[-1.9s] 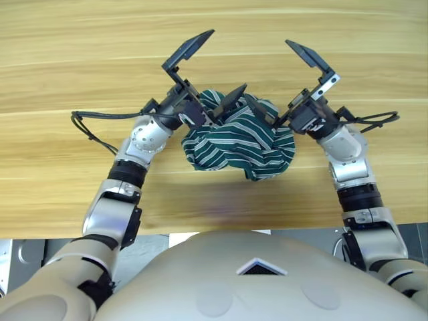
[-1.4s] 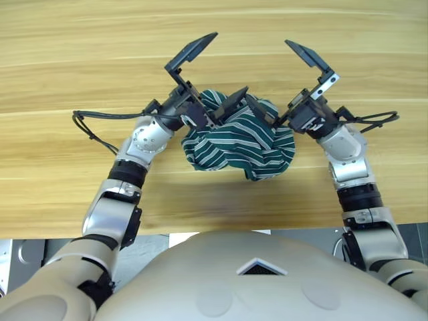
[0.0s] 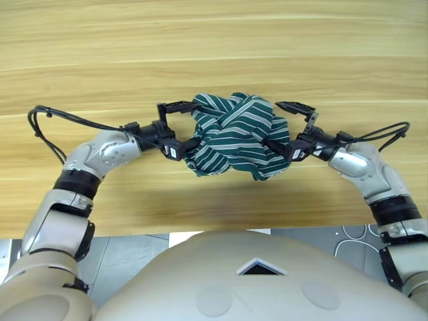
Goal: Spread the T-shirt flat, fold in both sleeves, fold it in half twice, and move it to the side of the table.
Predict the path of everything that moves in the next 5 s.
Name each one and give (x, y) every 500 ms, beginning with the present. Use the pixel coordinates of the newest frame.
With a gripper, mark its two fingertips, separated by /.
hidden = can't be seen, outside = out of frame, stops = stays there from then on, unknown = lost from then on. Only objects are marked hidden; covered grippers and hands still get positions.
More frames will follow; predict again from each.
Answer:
green striped T-shirt: (237, 136) (240, 125) (241, 126) (241, 126) (241, 126) (241, 126) (241, 126) (241, 122) (241, 102) (230, 154) (267, 0)
left gripper: (201, 106)/(203, 138) (173, 85)/(178, 122) (152, 83)/(162, 120) (164, 92)/(177, 137) (176, 133)/(177, 170) (179, 145)/(178, 169) (180, 147)/(180, 159) (171, 136)/(171, 140) (118, 68)/(120, 75) (141, 100)/(141, 103) outside
right gripper: (275, 104)/(264, 141) (313, 84)/(293, 120) (319, 90)/(297, 127) (325, 91)/(296, 136) (310, 131)/(295, 169) (307, 146)/(298, 172) (308, 154)/(304, 166) (318, 147)/(317, 152) (372, 90)/(369, 100) (328, 112)/(328, 117) (396, 8)/(393, 13)

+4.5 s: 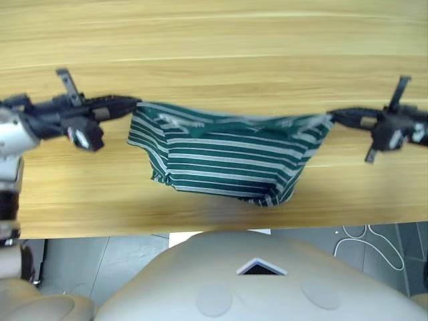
green striped T-shirt: (230, 154) (267, 0) (240, 80) (239, 96) (242, 116) (245, 122) (245, 122) (246, 121) (233, 122) stops
left gripper: (141, 100)/(141, 103) outside (152, 97)/(153, 101) (162, 138)/(163, 142) (181, 173)/(181, 178) (157, 159)/(159, 171) (148, 135)/(158, 163) (157, 102)/(170, 138) (134, 106)/(146, 142) (116, 76)/(140, 117) (127, 101)/(141, 137)
right gripper: (328, 112)/(328, 117) (396, 8)/(393, 13) (341, 98)/(340, 103) (329, 141)/(328, 146) (323, 167)/(322, 173) (320, 175)/(317, 185) (329, 162)/(319, 184) (357, 118)/(338, 148) (375, 95)/(348, 125) (362, 99)/(336, 128) (357, 103)/(332, 132)

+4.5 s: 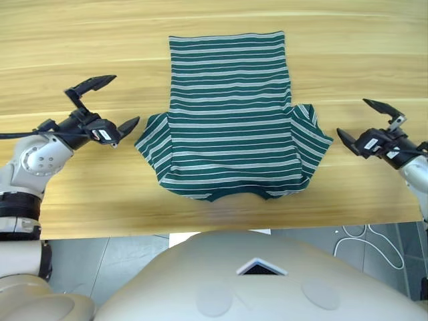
left gripper: (116, 76)/(140, 117) (127, 101)/(141, 137) (138, 127)/(142, 157) (141, 134)/(142, 150) (148, 143)/(147, 149) (150, 134)/(149, 138) (156, 125)/(156, 129) (173, 124)/(173, 128) (189, 129)/(188, 133) (202, 133)/(201, 137) (208, 136)/(207, 140)
right gripper: (362, 99)/(336, 128) (357, 103)/(332, 132) (352, 106)/(328, 135) (343, 110)/(321, 138) (336, 114)/(315, 142) (334, 115)/(314, 143) (333, 114)/(312, 142) (330, 113)/(310, 141) (328, 113)/(308, 141) stops

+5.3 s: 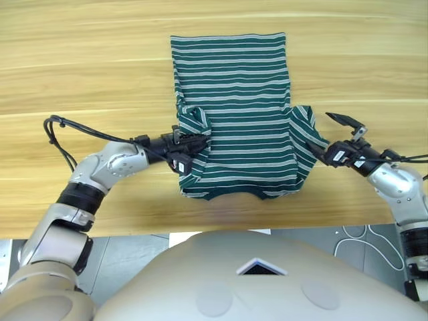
left gripper: (211, 137)/(209, 142) (204, 129)/(203, 142) (203, 128)/(203, 141) (203, 126)/(203, 140) (202, 125)/(203, 138) (202, 120)/(205, 133) (203, 116)/(206, 129) (204, 116)/(207, 129) (205, 115)/(209, 129) (206, 115)/(210, 130) (198, 135)/(198, 153)
right gripper: (325, 112)/(306, 140) (359, 99)/(332, 129) (347, 113)/(328, 135) (335, 128)/(325, 141) (322, 142)/(321, 146) (320, 134)/(319, 138) (312, 127)/(311, 132) (285, 129)/(284, 135) (276, 126)/(272, 139) (266, 124)/(260, 143) (279, 141)/(275, 167)

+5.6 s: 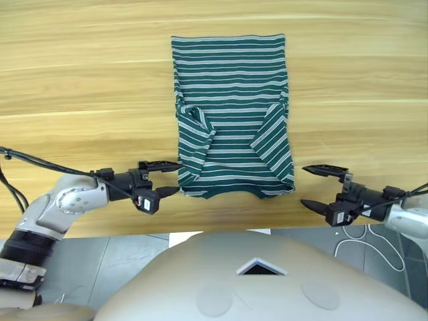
green striped T-shirt: (233, 115) (233, 115) (233, 115) (233, 115) (234, 121) (233, 137) (231, 136) (230, 114) (228, 100) (224, 93) (222, 89)
left gripper: (185, 165)/(180, 189) (187, 168)/(182, 187) (188, 170)/(184, 186) (189, 174)/(185, 183) (190, 181)/(188, 184) (189, 194)/(188, 198) (179, 176)/(178, 182) (172, 107)/(173, 112) (168, 65)/(171, 69) (157, 49)/(164, 53) (128, 18)/(143, 20)
right gripper: (302, 168)/(300, 201) (297, 172)/(296, 194) (291, 177)/(291, 188) (288, 179)/(288, 184) (286, 183)/(287, 188) (292, 196)/(294, 200) (305, 170)/(306, 175) (302, 97)/(301, 102) (292, 54)/(289, 59) (281, 56)/(276, 65) (277, 64)/(266, 87)

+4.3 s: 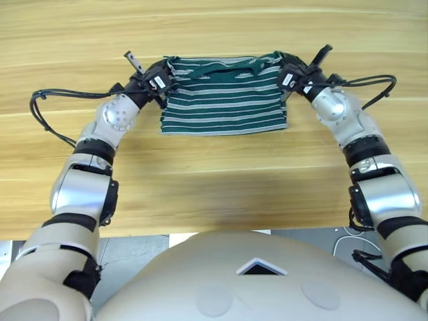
green striped T-shirt: (225, 95) (223, 90) (221, 87) (221, 101) (220, 114) (242, 111) (253, 106) (248, 111) (242, 119) (236, 131) (236, 131)
left gripper: (167, 60)/(171, 64) (138, 29)/(150, 31) (110, 0)/(130, 0) (106, 5)/(125, 6) (101, 10)/(119, 12) (102, 14)/(120, 15) (105, 15)/(123, 16) (110, 17)/(128, 19) (116, 19)/(135, 22) (129, 21)/(146, 26) (152, 68)/(162, 81)
right gripper: (282, 53)/(279, 58) (278, 61)/(269, 80) (271, 70)/(257, 100) (219, 77)/(213, 107) (166, 85)/(168, 115) (198, 58)/(188, 85) (234, 15)/(211, 23) (244, 51)/(226, 62) (248, 123)/(243, 149) (233, 119)/(224, 149) (249, 135)/(243, 163)

